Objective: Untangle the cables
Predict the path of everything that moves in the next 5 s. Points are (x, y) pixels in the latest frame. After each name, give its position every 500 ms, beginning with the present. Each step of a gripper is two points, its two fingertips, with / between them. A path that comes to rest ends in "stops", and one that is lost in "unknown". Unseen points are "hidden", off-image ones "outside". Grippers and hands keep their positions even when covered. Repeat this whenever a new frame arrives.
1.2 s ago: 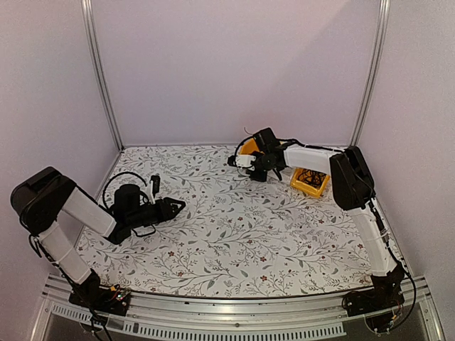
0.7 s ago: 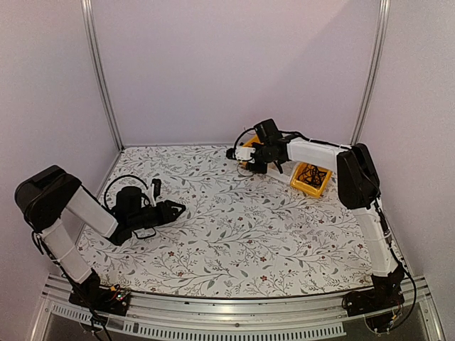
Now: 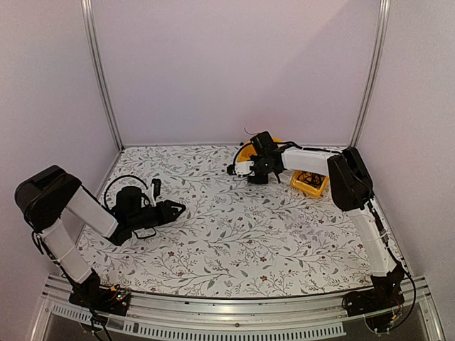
yellow bin with thin cable: (259, 152) (259, 152) (259, 152) (259, 152) (259, 152) (259, 152) (259, 152) (259, 152) (259, 152) (259, 152) (258, 165)
white bin: (285, 162) (285, 162) (285, 162) (285, 162) (285, 162) (285, 162) (285, 162) (285, 162) (285, 162) (285, 162) (283, 180)
yellow bin with thick cable: (313, 174) (313, 174) (313, 174) (313, 174) (313, 174) (313, 174) (313, 174) (313, 174) (313, 174) (313, 174) (311, 196)
thin dark cable: (257, 151) (257, 151) (258, 151) (259, 149) (257, 153) (257, 152) (257, 151) (257, 151) (257, 151) (257, 151) (255, 164)
white cable: (284, 166) (284, 166) (284, 166) (284, 166) (284, 166) (284, 166) (284, 166) (284, 166) (284, 166) (284, 166) (283, 182)
thick black cable: (311, 175) (311, 175) (311, 175) (311, 175) (311, 175) (311, 175) (311, 175) (311, 175) (311, 175) (311, 175) (310, 197)
robot's left gripper: (178, 210)/(185, 208) (178, 212)/(185, 209) (179, 213)/(186, 210) (179, 213)/(186, 210) (180, 214)/(187, 211) (181, 215)/(188, 212) (181, 214)/(188, 211) (169, 171)/(179, 170) (170, 167)/(182, 167) (183, 178)/(194, 178) (188, 183)/(199, 183)
robot's right gripper: (249, 180)/(249, 171) (243, 174)/(243, 174) (242, 129)/(242, 129) (262, 125)/(262, 124) (256, 147)/(258, 143) (258, 151)/(263, 141) (259, 143)/(266, 134) (274, 133)/(287, 121) (284, 158)/(294, 147) (276, 172)/(285, 162) (268, 182)/(273, 173)

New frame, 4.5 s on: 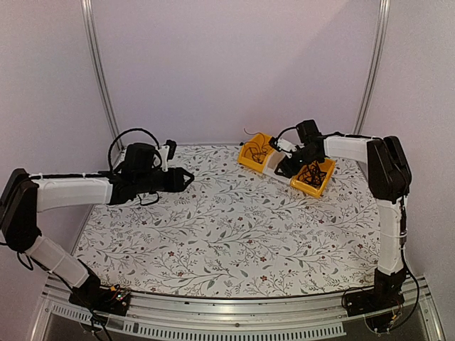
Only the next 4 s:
yellow bin with thin cable: (259, 152) (258, 166) (257, 181) (257, 187) stops
white bin: (285, 162) (283, 181) (281, 200) (280, 208) stops
yellow bin with thick cable: (313, 174) (310, 198) (308, 222) (307, 232) stops
thin dark cable: (257, 151) (255, 165) (253, 180) (253, 186) (253, 186) (254, 186) stops
white cable: (284, 166) (283, 183) (281, 201) (281, 208) stops
thick black cable: (311, 175) (310, 199) (308, 222) (307, 233) stops
robot's left gripper: (183, 178)/(194, 178) (189, 183)/(199, 183) (196, 185)/(207, 185) (225, 163)/(236, 160) (244, 162)/(253, 160) (251, 157)/(251, 157) (258, 165)/(258, 165) (255, 181)/(256, 182) (246, 180)/(254, 183)
robot's right gripper: (275, 173)/(284, 163) (267, 183)/(272, 174) (266, 214)/(267, 207) (269, 217)/(270, 199) (301, 184)/(307, 169) (304, 186)/(310, 172) (306, 185)/(313, 171) (306, 186)/(313, 172) (308, 172)/(316, 160)

